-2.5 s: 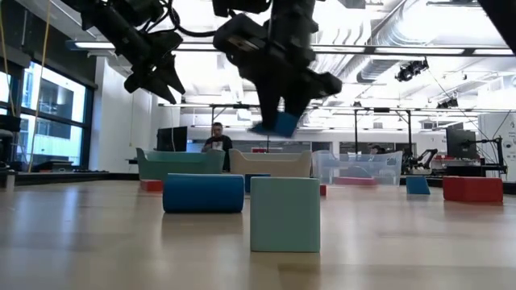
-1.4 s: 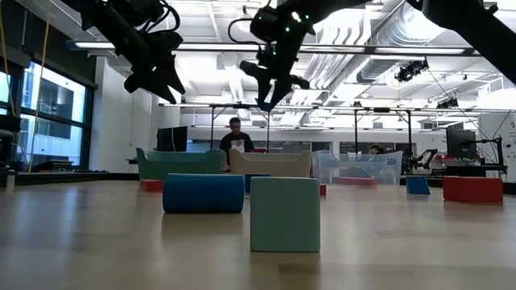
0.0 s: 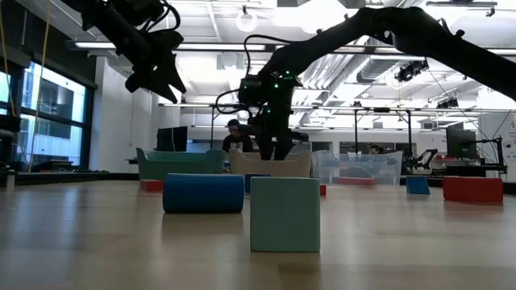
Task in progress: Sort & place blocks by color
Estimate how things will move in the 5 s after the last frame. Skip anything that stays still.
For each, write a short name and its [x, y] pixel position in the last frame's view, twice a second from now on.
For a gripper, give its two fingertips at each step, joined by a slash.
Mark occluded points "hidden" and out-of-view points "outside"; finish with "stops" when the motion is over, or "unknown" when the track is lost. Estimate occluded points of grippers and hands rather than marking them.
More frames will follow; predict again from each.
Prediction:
robot's right gripper: [266, 168]/[274, 169] [266, 169]/[274, 170] [264, 169]/[276, 171] [264, 155]/[277, 157] [264, 126]/[277, 129] [290, 122]/[300, 123] [314, 126]/[318, 125] [387, 126]/[391, 122] [413, 114]/[423, 113] [430, 126]/[439, 127] [447, 122]/[443, 131]

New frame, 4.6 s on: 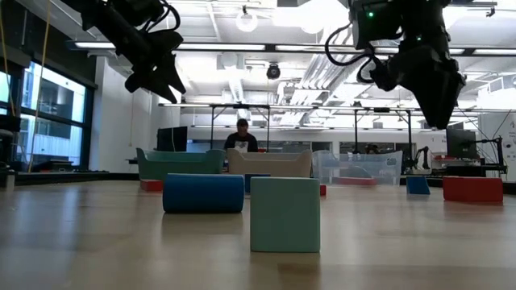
red rectangular block: [472, 189] [472, 189] [472, 189] [472, 186] [470, 181] [469, 175] [444, 163] [404, 145] [363, 128] [354, 139] [364, 164]
robot's right gripper: [433, 127]/[441, 130] [450, 122]/[442, 131] [459, 126]/[435, 133] [475, 162]/[446, 162] [487, 195]/[457, 188] [492, 189]/[481, 188] [382, 137]/[383, 138] [311, 103]/[317, 103] [334, 112]/[339, 110] [352, 142]/[358, 142] [358, 164]/[364, 163]

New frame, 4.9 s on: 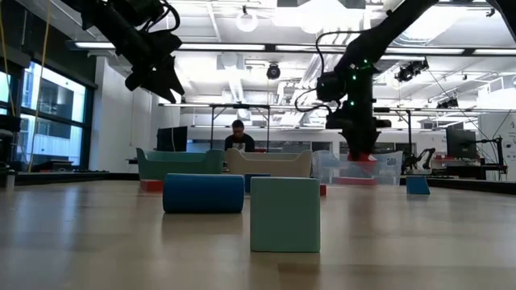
red rectangular block: [364, 163] [364, 169] [364, 176] stops
robot's left gripper: [177, 99]/[183, 95] [177, 99]/[183, 95] [177, 99]/[183, 95] [176, 100]/[184, 95] [196, 81]/[204, 72] [215, 49]/[222, 37] [235, 75]/[247, 63] [243, 124]/[259, 114] [244, 150]/[261, 144] [245, 170]/[263, 165] [250, 184]/[268, 180]
robot's right gripper: [357, 161]/[362, 161] [358, 166]/[366, 165] [358, 165]/[366, 164] [332, 124]/[341, 125] [310, 80]/[319, 83] [306, 74]/[315, 77] [310, 76]/[319, 79] stops

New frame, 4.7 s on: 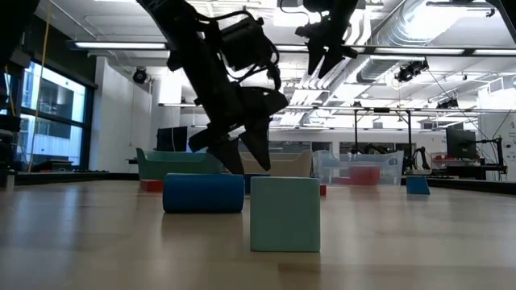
dark blue block: [257, 184] [257, 182] [257, 179] [256, 177] [252, 133] [251, 122] [254, 132] [251, 153] hidden hidden hidden
robot's left gripper: [250, 175]/[268, 170] [252, 185]/[269, 182] [256, 189]/[261, 189] [263, 175]/[264, 175] [260, 129]/[261, 128] [260, 108]/[261, 108] [260, 135]/[260, 135] [255, 162]/[256, 162] [255, 164]/[257, 164] [258, 156]/[265, 154] [274, 132]/[278, 126]

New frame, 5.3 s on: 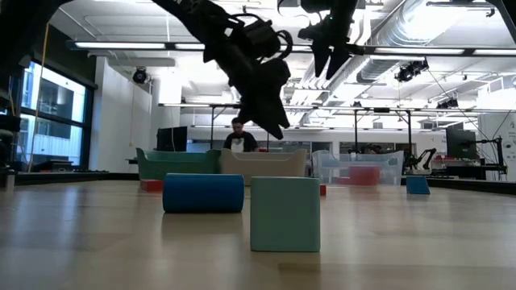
robot's left gripper: [283, 134]/[287, 130] [280, 163]/[285, 162] [286, 155]/[291, 155] [284, 124]/[289, 123] [254, 46]/[258, 42] [229, 15]/[231, 10] [225, 20]/[227, 14] stops
robot's right gripper: [317, 78]/[327, 80] [317, 78]/[326, 80] [316, 78]/[325, 80] [316, 76]/[325, 79] [323, 64]/[334, 70] [324, 29]/[336, 39] outside outside outside outside outside

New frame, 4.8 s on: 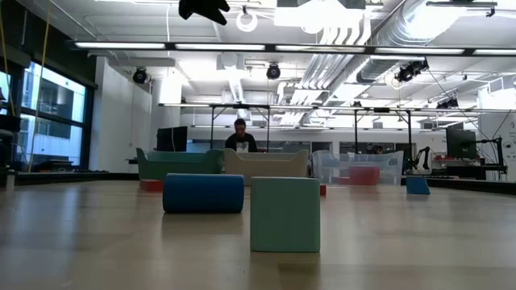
pale green block: hidden hidden hidden hidden hidden hidden [350, 69] [331, 65] [311, 61] [298, 89] [291, 107]
robot's left gripper: [226, 19]/[228, 13] [225, 19]/[229, 12] [225, 19]/[229, 12] [226, 21]/[229, 14] [225, 21]/[230, 13] [222, 26]/[227, 19] [213, 36]/[217, 31] [207, 52]/[212, 47] [224, 71]/[230, 65] [245, 80]/[251, 71] [258, 95]/[265, 85]
robot's right gripper: outside outside outside outside outside [483, 69]/[500, 90] [302, 60]/[310, 74] [283, 39]/[289, 46] [304, 67]/[309, 71] [295, 96]/[300, 100] [289, 114]/[294, 118]

